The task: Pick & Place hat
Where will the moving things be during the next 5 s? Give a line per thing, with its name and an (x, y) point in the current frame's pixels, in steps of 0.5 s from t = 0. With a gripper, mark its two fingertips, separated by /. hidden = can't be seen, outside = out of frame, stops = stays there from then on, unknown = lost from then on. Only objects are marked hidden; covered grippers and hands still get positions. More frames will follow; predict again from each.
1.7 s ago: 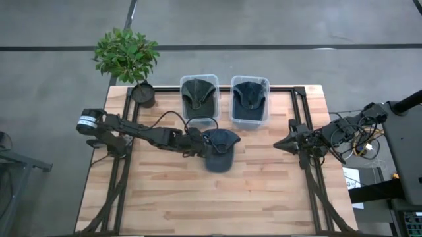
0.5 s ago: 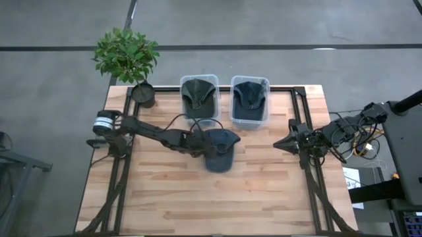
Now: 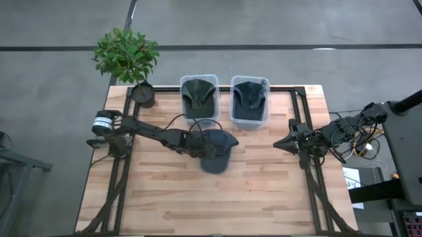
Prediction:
blue baseball cap: (217, 150) (219, 140) (229, 136) (238, 134) (241, 114) (243, 92) (240, 88) (239, 87) (239, 88) (241, 89) (243, 89)
robot's left gripper: (205, 153)/(205, 153) (204, 152)/(204, 152) (224, 132)/(224, 132) (233, 138)/(233, 138) (238, 121)/(238, 121) (226, 100)/(226, 100) (223, 97)/(223, 97) (223, 97)/(223, 97) (223, 98)/(223, 98) (225, 99)/(225, 99) (224, 101)/(227, 103)
robot's right gripper: (273, 146)/(273, 146) (273, 146)/(273, 146) (273, 145)/(273, 145) (273, 145)/(273, 145) (273, 145)/(273, 145) (272, 135)/(272, 134) (270, 125)/(272, 119) (259, 115)/(265, 109) (255, 102)/(263, 96) (251, 99)/(256, 95) (255, 97)/(255, 96)

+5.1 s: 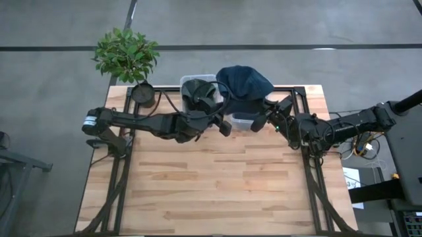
blue baseball cap: (243, 89) (261, 80) (268, 91) (261, 112) (258, 102) (253, 96) (251, 97) (249, 98) stops
robot's left gripper: (224, 102)/(227, 104) (210, 117)/(213, 121) (186, 125)/(190, 129) (179, 128)/(183, 131) stops
robot's right gripper: (256, 96)/(256, 96) (270, 89)/(270, 89) (277, 98)/(277, 98) (265, 120)/(265, 120) (265, 110)/(265, 110) (264, 94)/(264, 94) (260, 95)/(261, 96) (259, 96)/(259, 96) (257, 100)/(261, 100) (263, 88)/(266, 88) (258, 91)/(258, 91)

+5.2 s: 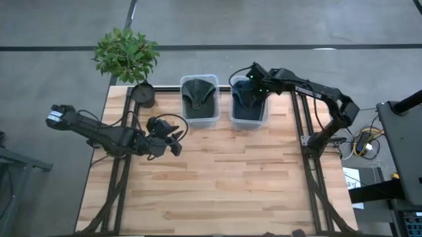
robot's left gripper: (179, 127)/(183, 130) (179, 127)/(183, 130) (178, 126)/(182, 130) (166, 116)/(170, 120) (170, 138)/(170, 143) (170, 127)/(171, 131) (158, 119)/(159, 123) (160, 119)/(161, 124) (164, 124)/(165, 128) (166, 126)/(167, 130) (168, 128)/(169, 132)
robot's right gripper: (257, 94)/(257, 94) (255, 94)/(255, 94) (269, 85)/(269, 85) (289, 101)/(289, 101) (283, 124)/(283, 124) (291, 128)/(291, 128) (287, 130)/(287, 130) (271, 133)/(271, 133) (267, 136)/(267, 136) stops

